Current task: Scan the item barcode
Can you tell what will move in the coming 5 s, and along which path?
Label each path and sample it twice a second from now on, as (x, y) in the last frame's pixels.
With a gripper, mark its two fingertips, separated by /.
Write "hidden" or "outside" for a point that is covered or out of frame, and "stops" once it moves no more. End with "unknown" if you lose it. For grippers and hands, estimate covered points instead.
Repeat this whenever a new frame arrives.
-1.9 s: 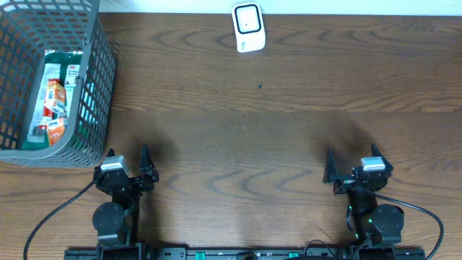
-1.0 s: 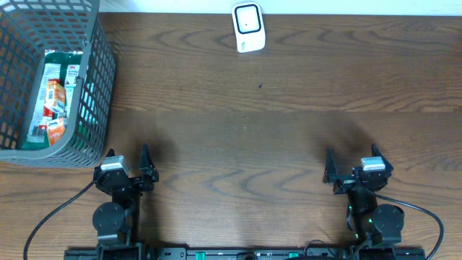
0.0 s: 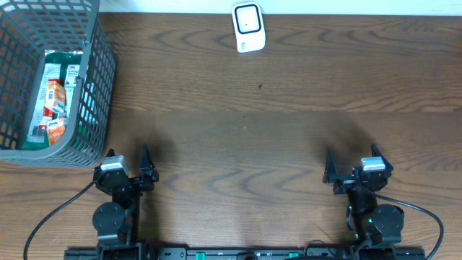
robot's left gripper: (115, 150)/(145, 146) (115, 150)/(145, 146) (115, 150)/(145, 146) (131, 147)/(161, 149) (119, 141)/(156, 149) (73, 92)/(121, 96) (36, 39)/(80, 31) (13, 67)/(47, 48) (18, 106)/(44, 81) (33, 132)/(55, 107) (53, 147)/(72, 124)
robot's right gripper: (330, 149)/(370, 146) (330, 149)/(370, 146) (330, 149)/(370, 146) (331, 147)/(371, 143) (322, 151)/(361, 140) (357, 118)/(409, 109) (347, 81)/(394, 78) (328, 97)/(367, 96) (323, 103)/(359, 101) stops

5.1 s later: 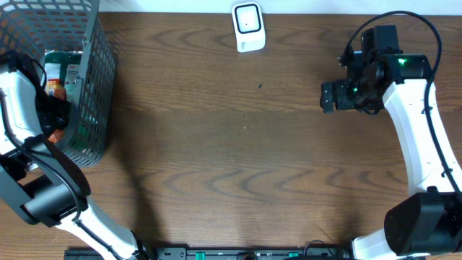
white jar with green lid: hidden hidden hidden (45, 100) hidden hidden (183, 106) (249, 134) (263, 133) (262, 136) (254, 134)
robot's left gripper: (57, 149)/(76, 126) (68, 154)/(85, 132) (68, 148)/(82, 129) (42, 123)/(56, 100) outside/(8, 58) (76, 78)/(101, 56) (175, 102)/(204, 95) (238, 126)/(262, 125) (249, 128)/(271, 122) (249, 129)/(276, 124) (240, 114)/(269, 123)

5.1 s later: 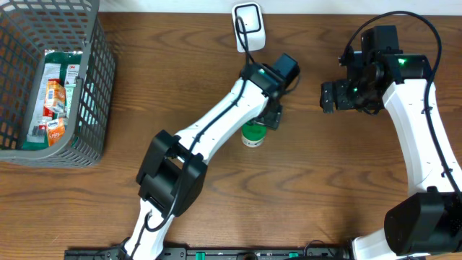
white jar with green lid: (253, 134) (253, 130) (245, 123) (245, 126) (245, 126) (245, 126) (245, 127) (244, 138) (245, 157) (253, 163) (258, 156)
robot's left gripper: (237, 112)/(265, 121) (241, 123)/(269, 134) (235, 119)/(262, 127) (234, 114)/(262, 121) (232, 116)/(261, 123) (230, 122)/(258, 129) (235, 121)/(257, 127) (237, 128)/(258, 134) (232, 154)/(254, 159) (238, 162)/(261, 167) (247, 154)/(269, 158)

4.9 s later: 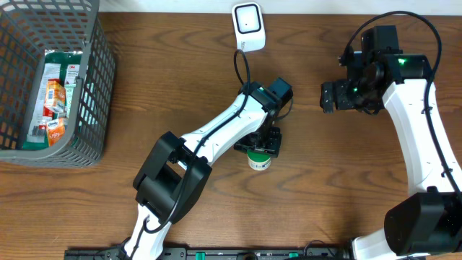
white jar with green lid: (259, 157) (255, 155) (252, 154) (249, 154) (245, 155) (244, 156) hidden hidden (244, 156) stops
robot's left gripper: (248, 152)/(270, 157) (240, 155)/(263, 160) (236, 154)/(259, 159) (238, 151)/(260, 158) (232, 153)/(254, 158) (229, 141)/(260, 149) (215, 121)/(253, 122) (236, 143)/(272, 149) (218, 113)/(260, 117) (204, 94)/(245, 96) (219, 148)/(254, 157)

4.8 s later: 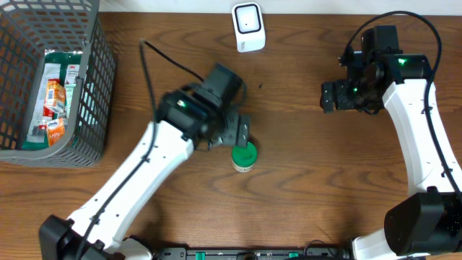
robot's left gripper: (206, 130)/(243, 134) (226, 151)/(260, 159) (224, 156)/(257, 161) (227, 159)/(260, 164) (230, 158)/(255, 162) (229, 159)/(254, 164) (232, 152)/(257, 159) (230, 152)/(260, 161) (230, 156)/(256, 163) (231, 156)/(256, 163) (231, 159)/(253, 165)

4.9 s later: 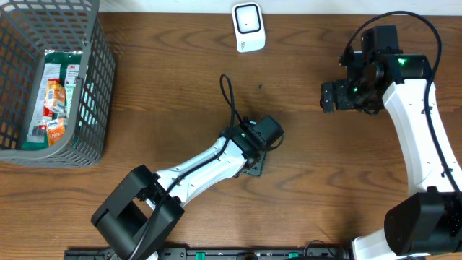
robot's left gripper: (230, 159)/(252, 165) (228, 159)/(250, 166) (221, 166)/(245, 171) (224, 165)/(246, 172) (229, 165)/(254, 173) (231, 152)/(262, 161) (208, 114)/(247, 118) (105, 92)/(148, 73) (87, 94)/(130, 72) stops
robot's right gripper: (323, 103)/(359, 101) (323, 103)/(359, 101) (323, 103)/(359, 101) (323, 103)/(359, 101) (323, 103)/(359, 101) (323, 103)/(359, 101) (323, 103)/(359, 101) (317, 85)/(353, 87) (248, 121)/(280, 120) (224, 145)/(260, 151) (233, 151)/(266, 161)

